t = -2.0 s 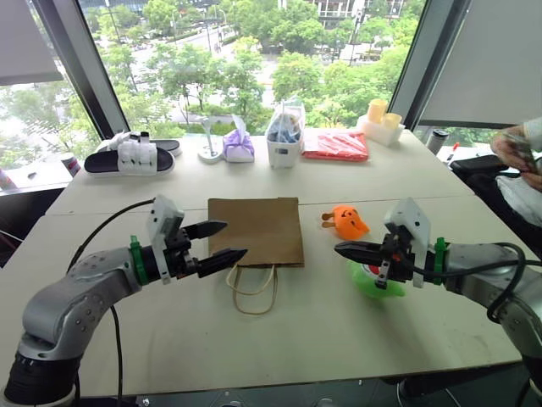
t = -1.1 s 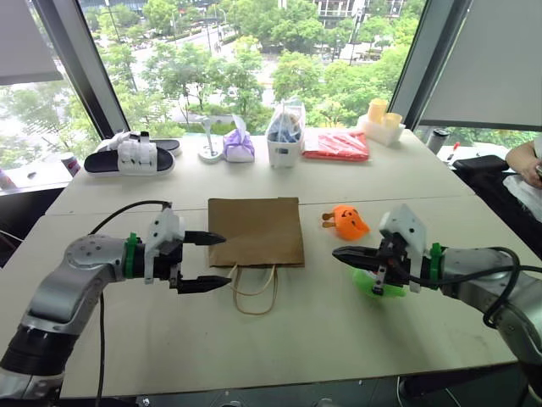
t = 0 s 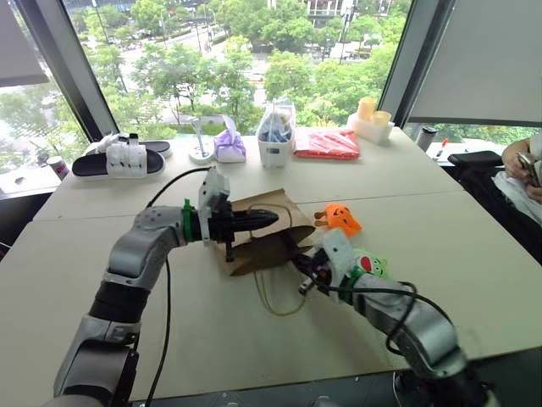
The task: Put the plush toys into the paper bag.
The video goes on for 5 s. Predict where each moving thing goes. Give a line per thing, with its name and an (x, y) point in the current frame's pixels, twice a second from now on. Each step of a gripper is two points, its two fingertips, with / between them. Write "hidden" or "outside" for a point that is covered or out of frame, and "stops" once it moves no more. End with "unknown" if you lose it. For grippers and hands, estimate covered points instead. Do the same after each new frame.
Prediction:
brown paper bag: (261, 233) (253, 237) (257, 237) (259, 238) (261, 239) (259, 238) (252, 230) (246, 242) (242, 240) stops
green plush toy: (367, 270) (367, 270) hidden hidden (362, 267) (310, 247) (258, 238) (258, 258) stops
orange plush toy: (339, 220) (339, 220) (340, 220) (341, 220) (342, 220) (342, 220) (340, 220) (340, 220) (337, 219) (334, 213) (324, 214)
left gripper: (278, 215)/(279, 218) (272, 166)/(274, 169) (271, 188)/(273, 191) (276, 195)/(277, 197) (279, 196)/(280, 199) (280, 188)/(281, 191) (282, 187)/(284, 189) (276, 181)/(278, 183) (273, 185)/(274, 188) (271, 185)/(273, 188) (267, 184)/(268, 186)
right gripper: (282, 238)/(285, 236) (259, 240)/(269, 225) (282, 241)/(290, 229) (321, 269)/(338, 249) (345, 277)/(359, 257) (306, 253)/(318, 243) (249, 240)/(261, 228) (259, 248)/(274, 225) (323, 227)/(346, 211) (325, 223)/(337, 212) (326, 225)/(334, 217)

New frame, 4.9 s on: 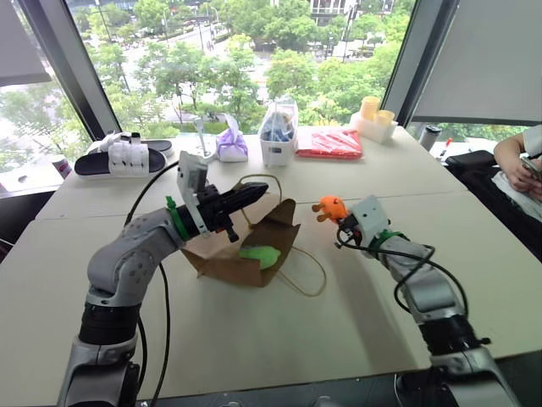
brown paper bag: (244, 237) (241, 238) (240, 239) (240, 238) (242, 235) (243, 233) (257, 219) (268, 231) (267, 226) (265, 226) (266, 232)
green plush toy: (259, 256) (257, 257) (256, 259) (255, 257) (258, 251) (261, 245) (270, 218) (273, 221) (268, 227) (266, 230) hidden
orange plush toy: (333, 211) (293, 224) (273, 230) (262, 234) (262, 229) (262, 223) (275, 208) (280, 215) (282, 218) (281, 219) hidden
left gripper: (267, 184)/(268, 187) (267, 183)/(269, 185) (269, 185)/(271, 188) (270, 186)/(272, 189) (271, 181)/(272, 183) (271, 175)/(273, 178) (272, 165)/(274, 168) (272, 179)/(274, 181) (225, 181)/(244, 196) (229, 217)/(247, 235) (243, 231)/(262, 255)
right gripper: (335, 221)/(342, 214) (296, 236)/(306, 225) (265, 239)/(280, 221) (261, 234)/(277, 213) (281, 229)/(292, 216) (302, 225)/(306, 219) (317, 189)/(319, 187) (320, 190)/(322, 187) (347, 152)/(378, 137) (320, 211)/(342, 201) (291, 220)/(297, 216)

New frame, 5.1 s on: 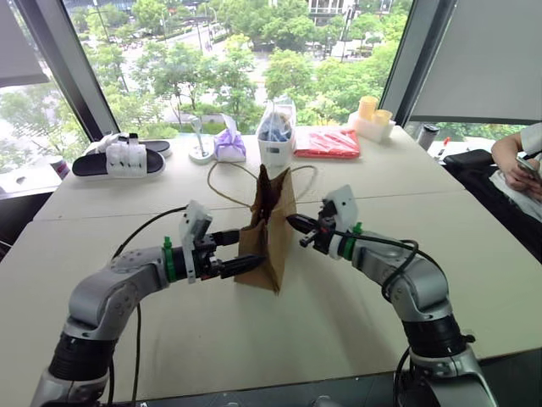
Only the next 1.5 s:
brown paper bag: (266, 234) (263, 229) (266, 220) (301, 205)
left gripper: (246, 233)/(265, 258) (243, 228)/(270, 247) (249, 228)/(256, 233) (268, 209)/(271, 211)
right gripper: (285, 219)/(288, 216) (263, 223)/(266, 220) (282, 217)/(285, 215) (359, 200)/(361, 197)

